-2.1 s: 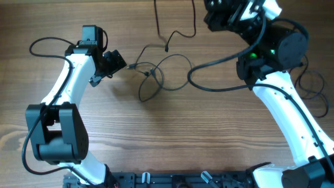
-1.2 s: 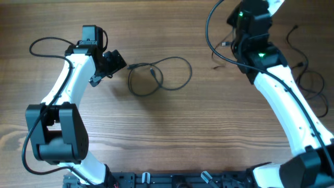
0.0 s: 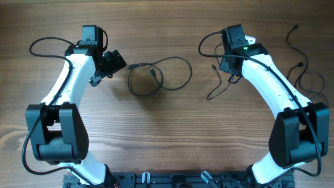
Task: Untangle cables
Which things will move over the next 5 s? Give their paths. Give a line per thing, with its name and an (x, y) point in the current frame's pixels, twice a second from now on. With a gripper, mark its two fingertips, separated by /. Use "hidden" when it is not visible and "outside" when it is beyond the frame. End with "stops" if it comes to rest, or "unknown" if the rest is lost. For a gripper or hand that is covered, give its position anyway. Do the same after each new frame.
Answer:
thin black USB cable: (223, 75) (225, 79) (228, 84) (228, 84) (229, 84) (228, 82) (225, 72) (222, 62) (231, 60) (240, 58) (238, 58)
robot's right gripper: (232, 66)/(240, 68) (215, 60)/(236, 58) (205, 68)/(211, 62) (201, 77)/(208, 70) (205, 77)/(212, 69) (206, 74)/(206, 73) (207, 48)/(207, 48) (227, 31)/(227, 31) (262, 49)/(262, 49) (259, 43)/(267, 54) (254, 44)/(270, 62)

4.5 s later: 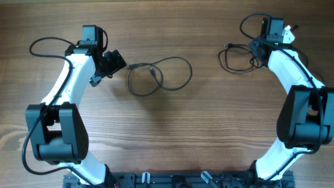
thin black USB cable: (240, 58) (238, 58) (236, 58) (235, 58) (235, 58) (235, 58) (233, 57) (237, 58) (260, 66) (279, 76) (267, 66)
long black cable: (308, 77) (308, 77) (308, 77) (308, 77) (308, 77) (308, 77) (308, 77) (308, 77) (309, 78) (315, 80) (319, 81)
robot's right gripper: (259, 43)/(267, 54) (254, 44)/(270, 62) (245, 68)/(251, 75) (241, 66)/(246, 75) (242, 65)/(246, 74) (241, 64)/(245, 73) (242, 67)/(244, 71) (244, 70)/(244, 70) (278, 82)/(278, 83) (300, 93)/(300, 93) (281, 77)/(282, 79)

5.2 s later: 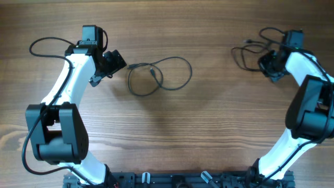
thick black cable: (159, 75) (159, 75) (159, 75) (159, 75) (159, 75) (160, 74) (162, 74) (162, 74) (162, 74) (160, 76) (151, 79)
thin black USB cable: (252, 56) (248, 52) stops
robot's left gripper: (101, 79)/(121, 65) (101, 79)/(121, 65) (101, 78)/(121, 65) (99, 77)/(120, 64) (107, 62)/(120, 57) (141, 80)/(143, 80) (147, 72)/(147, 72) (162, 73)/(171, 72) (168, 76)/(173, 76) (172, 79)/(175, 79) (162, 75)/(166, 74)
robot's right gripper: (263, 69)/(264, 70) (260, 55)/(265, 63) (256, 44)/(274, 59) (225, 57)/(227, 58) (188, 67)/(189, 67) (187, 67)/(189, 68) (181, 67)/(187, 68) (194, 62)/(209, 66) (201, 59)/(207, 60) (185, 72)/(190, 74) (168, 79)/(174, 81)

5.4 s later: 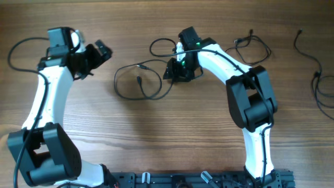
thick black cable: (144, 80) (139, 81) (133, 81) (133, 81) (133, 81) (133, 82) (133, 84) (134, 86) (138, 86) (149, 87) (159, 89)
robot's left gripper: (94, 66)/(112, 52) (83, 71)/(101, 55) stops
robot's right gripper: (164, 79)/(173, 81) (148, 80)/(164, 79) (141, 77)/(157, 64) (136, 65)/(145, 52) (141, 66)/(154, 50) (141, 74)/(153, 57) (150, 72)/(153, 69) (146, 74)/(157, 63) (147, 74)/(151, 66) (152, 77)/(153, 76) (168, 65)/(168, 65)

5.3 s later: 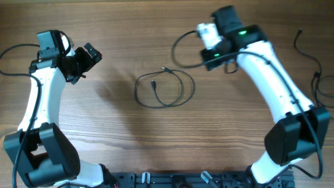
thick black cable: (165, 89) (165, 89) (165, 89) (165, 89) (165, 90) (161, 96) (170, 91) (186, 85) (192, 85) (191, 87) (190, 89)
robot's right gripper: (208, 61)/(208, 61) (177, 70)/(193, 64) (171, 83)/(185, 68) (172, 79)/(185, 61) (174, 81)/(182, 71) (175, 90)/(181, 86) (187, 83)/(187, 83) (221, 69)/(221, 69) (205, 79)/(210, 79) (191, 73)/(201, 72) (194, 77)/(204, 73)

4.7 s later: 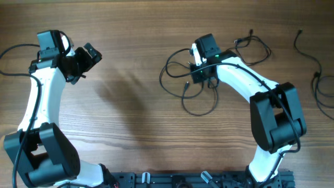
thick black cable: (190, 88) (191, 90) (192, 91) (206, 88) (237, 88) (265, 96) stops
robot's left gripper: (83, 71)/(101, 55) (83, 71)/(101, 55) (83, 71)/(101, 55) (83, 71)/(101, 55) (83, 71)/(101, 55) (83, 71)/(101, 55) (83, 71)/(101, 55) (83, 71)/(101, 55) (83, 71)/(101, 55) (83, 71)/(101, 55) (70, 65)/(91, 49)
robot's right gripper: (193, 76)/(202, 73) (195, 75)/(205, 71) (207, 85)/(210, 84) (223, 73)/(224, 73) (269, 69)/(269, 69) (295, 77)/(302, 77) (262, 61)/(288, 64) (259, 53)/(283, 60) stops

